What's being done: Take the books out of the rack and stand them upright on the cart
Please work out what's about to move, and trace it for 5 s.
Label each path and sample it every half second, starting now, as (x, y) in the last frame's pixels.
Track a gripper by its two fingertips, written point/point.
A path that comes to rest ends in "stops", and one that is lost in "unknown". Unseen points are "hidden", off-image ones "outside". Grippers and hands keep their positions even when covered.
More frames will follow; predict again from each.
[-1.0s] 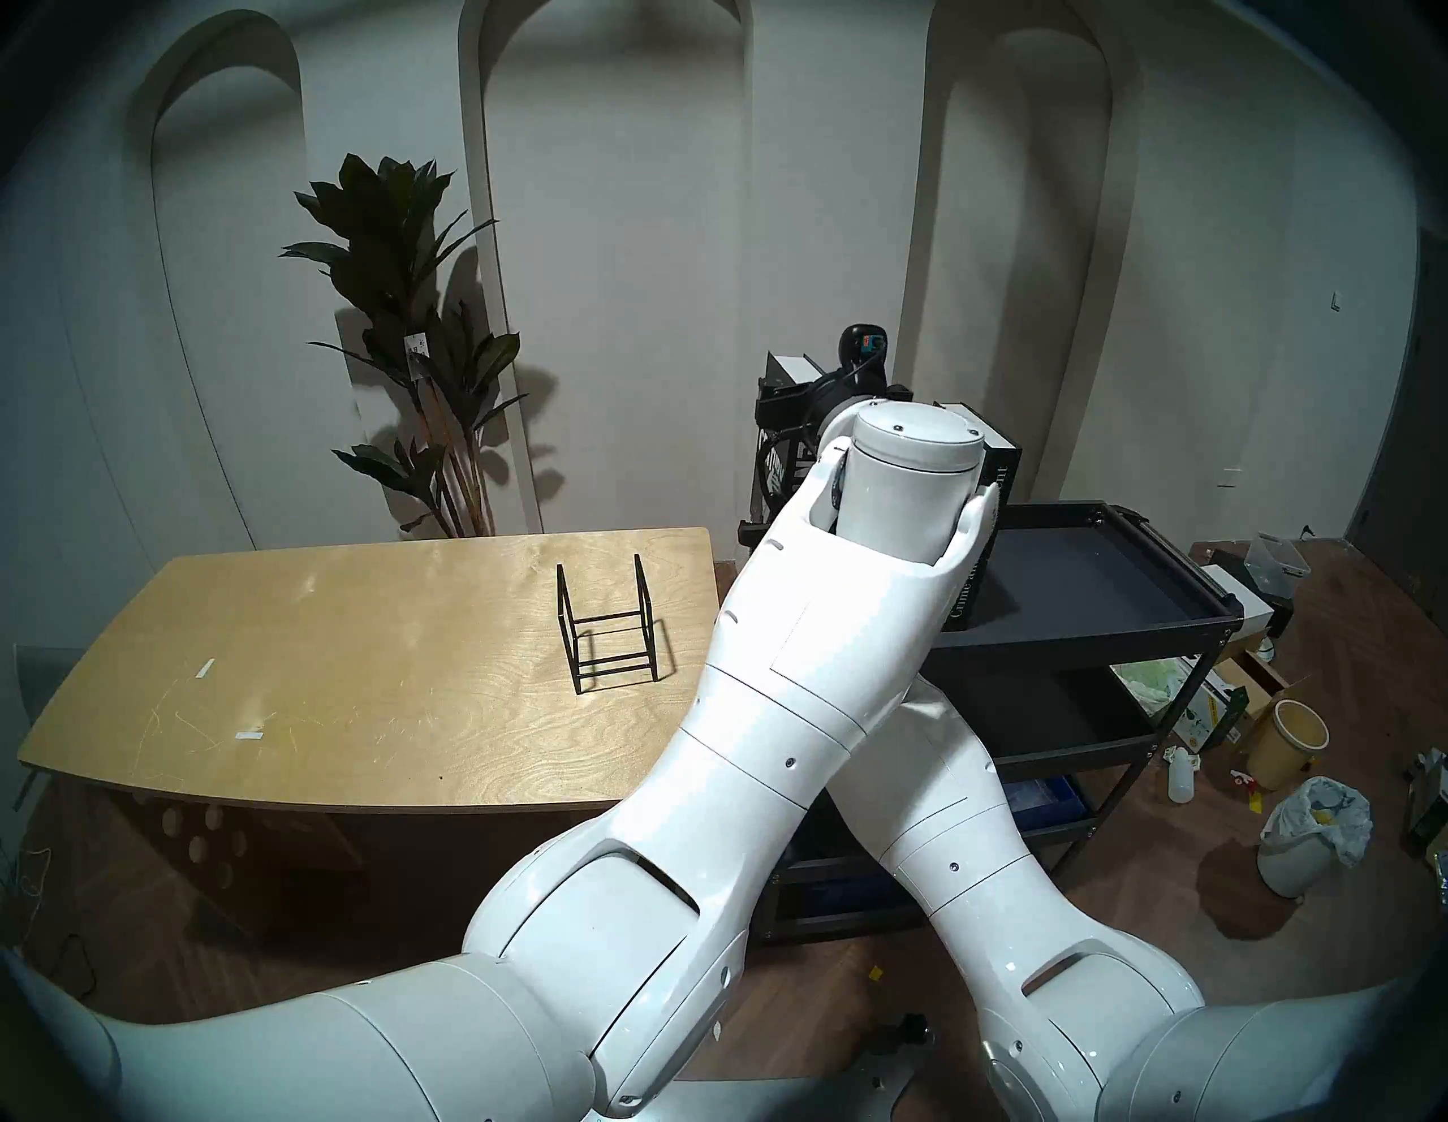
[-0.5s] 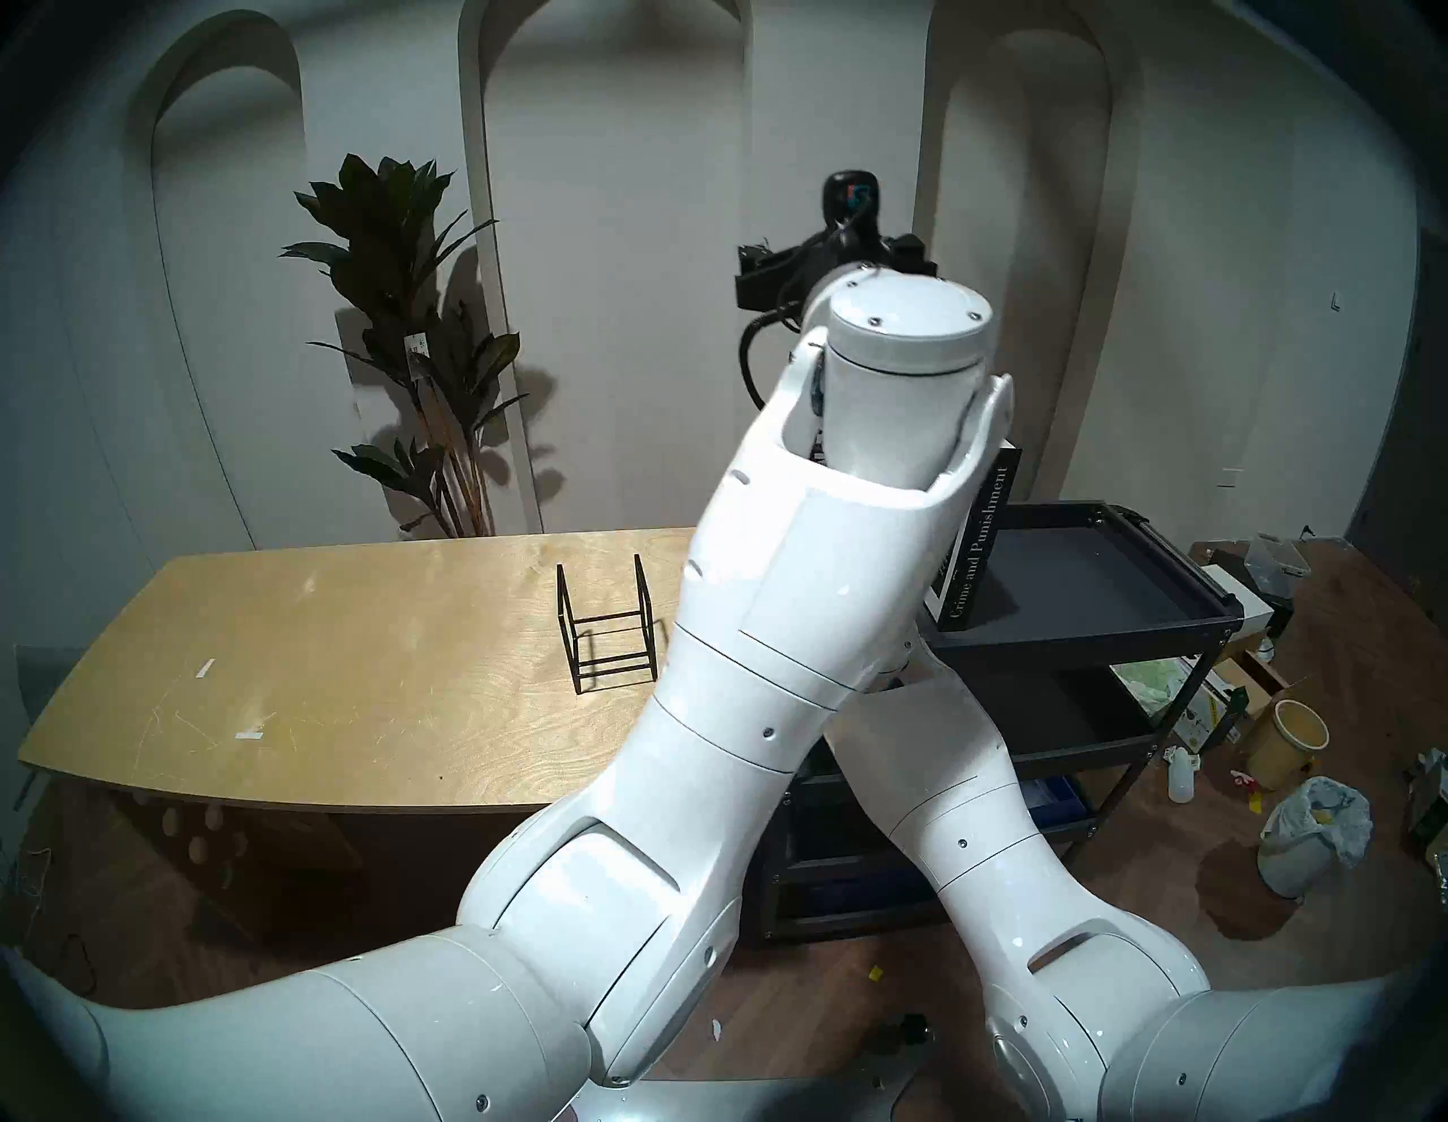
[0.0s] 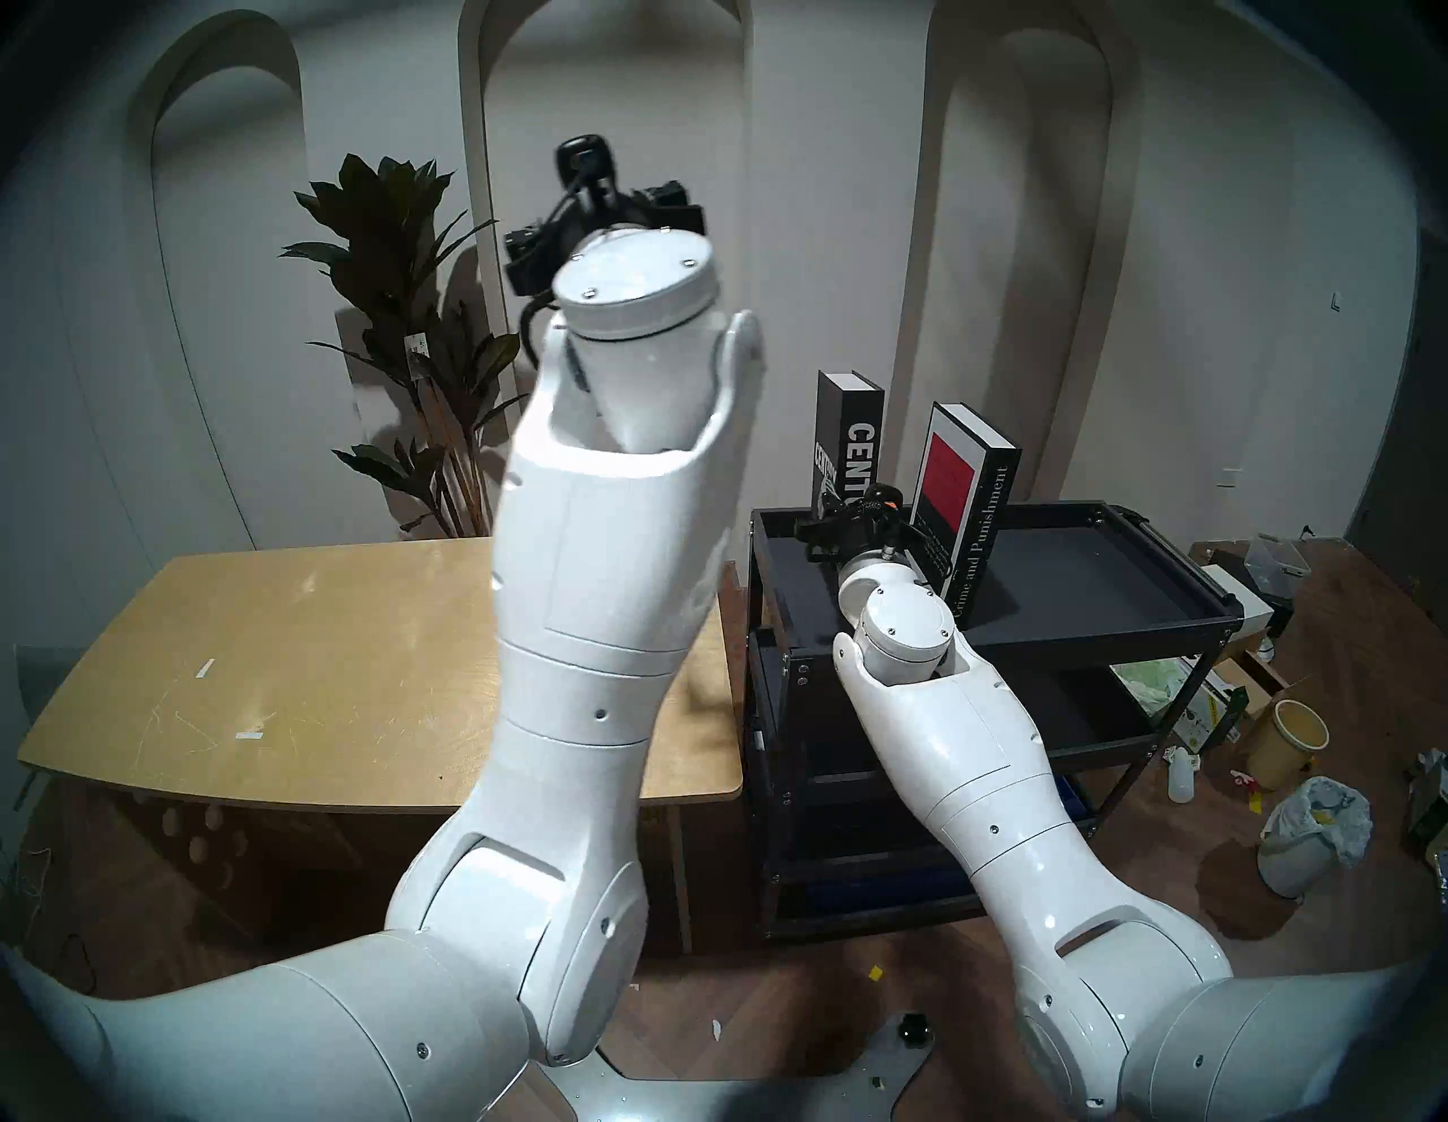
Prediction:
black book with white lettering: (846, 452) (846, 475) (850, 495) (863, 510) (866, 513) (867, 513) (873, 515) stops
robot's left gripper: (534, 220)/(623, 192) (364, 341)/(445, 307) (346, 419)/(421, 389) (350, 462)/(422, 436) (355, 485)/(427, 460) (351, 482)/(425, 458) (358, 489)/(432, 466) (366, 493)/(440, 470) (375, 498)/(448, 476) stops
robot's right gripper: (850, 480)/(821, 478) (857, 494)/(829, 494) (855, 510)/(828, 512) (875, 540)/(848, 540) (870, 539)/(845, 539) (873, 537)/(848, 538) (878, 542)/(853, 543) (879, 547)/(851, 547) (882, 555)/(849, 555) (897, 552)/(841, 551) (916, 548)/(856, 544)

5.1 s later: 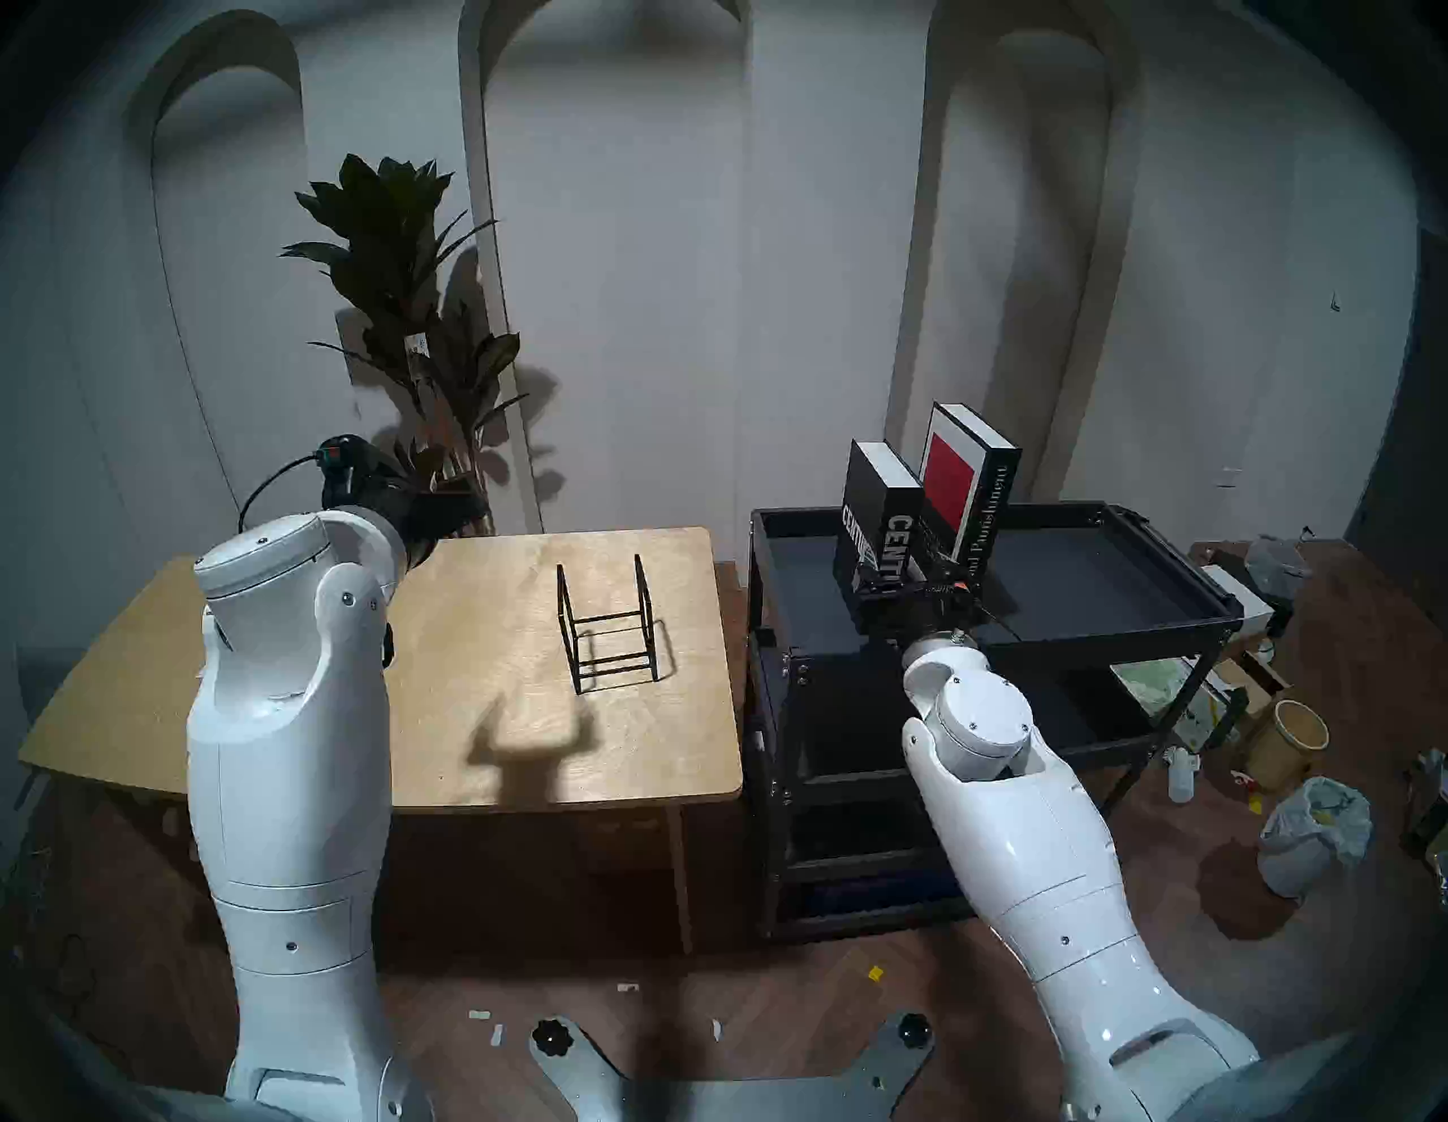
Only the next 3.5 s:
robot's left gripper: (387, 501)/(460, 482) (385, 517)/(459, 501) (372, 528)/(449, 519) (361, 549)/(433, 540) (362, 527)/(433, 519) (366, 511)/(437, 504) (363, 502)/(438, 497) (374, 500)/(446, 495)
robot's right gripper: (920, 550)/(859, 545) (890, 557)/(828, 551) (845, 521)/(778, 525) (823, 499)/(760, 504) (778, 514)/(720, 520) (763, 495)/(704, 504) stops

